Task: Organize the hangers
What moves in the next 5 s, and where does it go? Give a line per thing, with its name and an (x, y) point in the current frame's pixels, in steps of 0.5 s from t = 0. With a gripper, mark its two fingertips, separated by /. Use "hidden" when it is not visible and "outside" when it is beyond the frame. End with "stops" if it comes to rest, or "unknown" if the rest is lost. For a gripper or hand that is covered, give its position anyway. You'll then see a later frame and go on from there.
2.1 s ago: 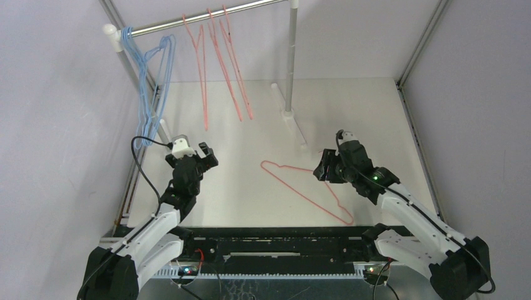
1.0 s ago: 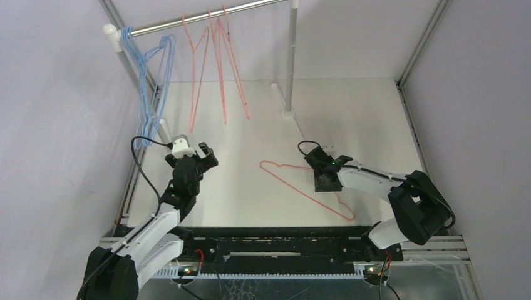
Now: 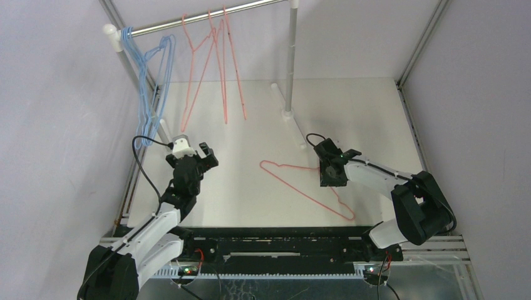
pink wire hanger: (311, 184) (311, 184) (314, 176) (294, 185) (291, 186) (291, 186) (284, 181) (284, 184) (285, 181) stops
robot's left gripper: (189, 157)/(210, 149) (189, 157)/(210, 149) (189, 156)/(210, 149) (190, 156)/(210, 149) (206, 157)/(226, 153) (205, 158)/(224, 153) (205, 158)/(224, 153) (215, 160)/(231, 157) (233, 176)/(249, 174) (249, 180)/(264, 178) (257, 175)/(272, 174)
robot's right gripper: (326, 185)/(336, 184) (326, 187)/(334, 187) (329, 186)/(329, 186) (310, 187)/(310, 187) (306, 187)/(319, 186) (302, 205)/(316, 202) (300, 196)/(300, 196) (301, 197)/(301, 197) (304, 191)/(304, 191) (303, 189)/(303, 189) (299, 187)/(299, 187)

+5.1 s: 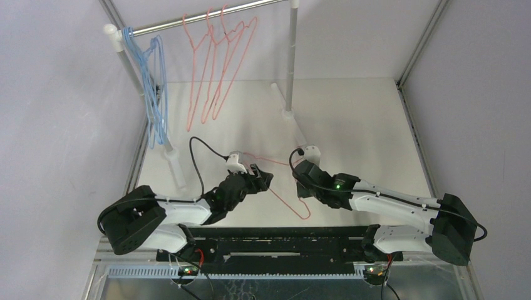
robot's left gripper: (258, 176)/(272, 174) (259, 176)/(273, 174) (251, 186)/(266, 183) (246, 189)/(262, 186) (246, 189)/(262, 186) (247, 188)/(263, 185) (256, 184)/(272, 181) (258, 184)/(273, 182) (256, 185)/(272, 182) (256, 183)/(271, 180) (255, 181)/(271, 178)
robot's right gripper: (298, 186)/(298, 186) (298, 184)/(298, 184) (293, 186)/(306, 184) (292, 197)/(300, 196) (291, 193)/(291, 193) (289, 183)/(289, 183) (286, 181)/(286, 181) (285, 178)/(285, 178) (289, 191)/(297, 190) (291, 201)/(299, 199) (291, 193)/(291, 193)

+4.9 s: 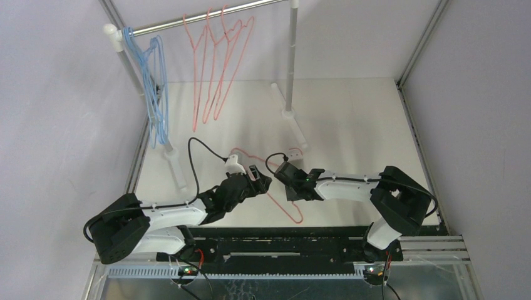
pink wire hanger: (271, 180) (272, 177) (276, 175) (275, 172) (283, 169) (288, 166) (294, 161) (298, 154) (287, 147) (299, 129) (280, 79)
robot's left gripper: (256, 181)/(271, 178) (254, 181)/(269, 178) (252, 185)/(266, 182) (258, 187)/(273, 184) (275, 179)/(276, 179) (281, 179)/(281, 179) (286, 174)/(286, 174) (291, 168)/(291, 168) (287, 167)/(288, 167) (258, 170)/(268, 170) (239, 177)/(252, 177)
robot's right gripper: (290, 195)/(293, 195) (291, 192)/(291, 192) (293, 186)/(293, 186) (290, 186)/(290, 186) (287, 189)/(287, 189) (292, 186)/(297, 185) (294, 201)/(308, 198) (288, 194)/(300, 190) (291, 184)/(291, 184) (304, 162)/(304, 162) (286, 110)/(286, 110)

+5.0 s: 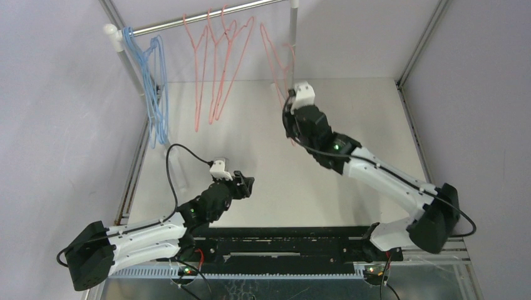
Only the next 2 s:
pink wire hanger: (281, 81) (264, 53) stops
robot's right gripper: (288, 117)/(288, 117) (270, 80)/(270, 80) (271, 58)/(271, 58) (269, 70)/(276, 68) (281, 104)/(304, 97)

